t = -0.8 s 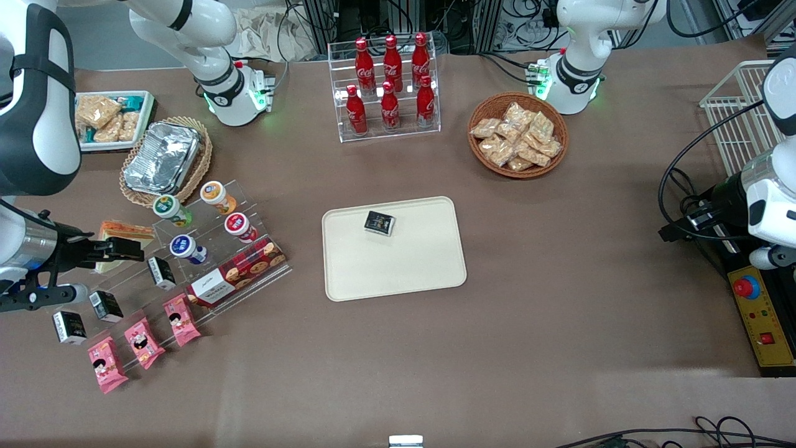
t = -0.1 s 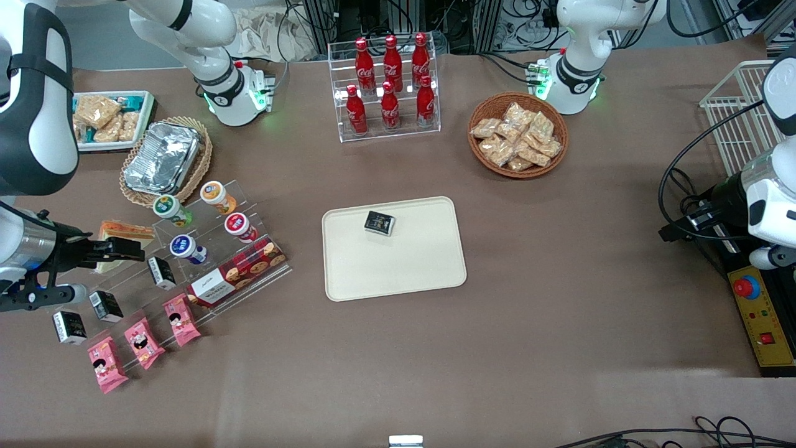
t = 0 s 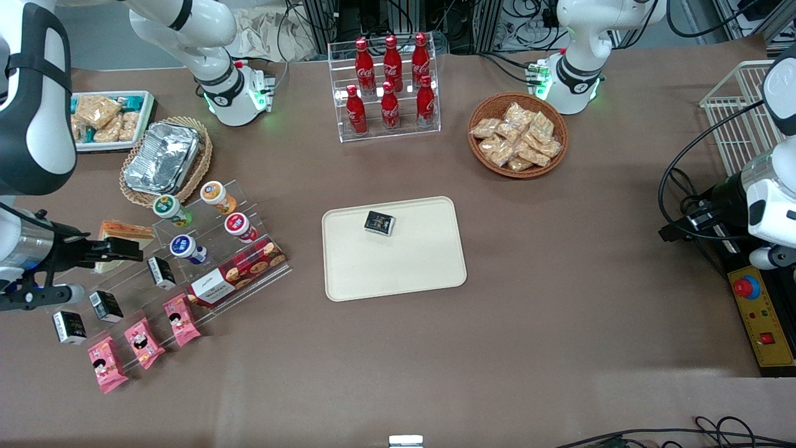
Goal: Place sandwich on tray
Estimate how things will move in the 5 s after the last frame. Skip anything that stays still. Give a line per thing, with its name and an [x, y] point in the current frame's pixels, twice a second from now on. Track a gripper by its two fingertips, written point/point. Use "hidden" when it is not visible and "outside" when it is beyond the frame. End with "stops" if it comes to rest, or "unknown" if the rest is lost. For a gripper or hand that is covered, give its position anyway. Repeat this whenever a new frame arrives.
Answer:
wrapped triangular sandwich: [119, 244] [119, 244] [119, 244] [119, 244] [119, 244] [119, 244] [114, 246] [104, 251] [112, 256] [212, 253] [321, 257]
gripper: [97, 263]/[141, 257] [52, 231]/[96, 233] [54, 218]/[93, 224] [74, 225]/[104, 237] [86, 225]/[110, 243] [100, 227]/[121, 245] [108, 236]/[117, 243] [92, 240]/[100, 245] [98, 244]/[108, 244] [195, 239]/[206, 232] [303, 234]/[311, 224]

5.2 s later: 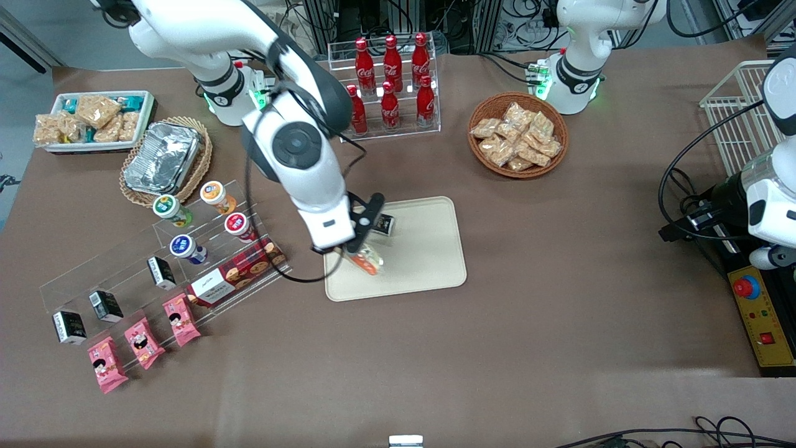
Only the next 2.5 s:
wrapped triangular sandwich: [367, 259] [394, 266] stops
gripper: [336, 243]/[342, 233] [374, 263]/[376, 253] [385, 264]/[386, 255] [381, 272]/[387, 249] [364, 280]/[378, 249] [264, 275]/[293, 243]

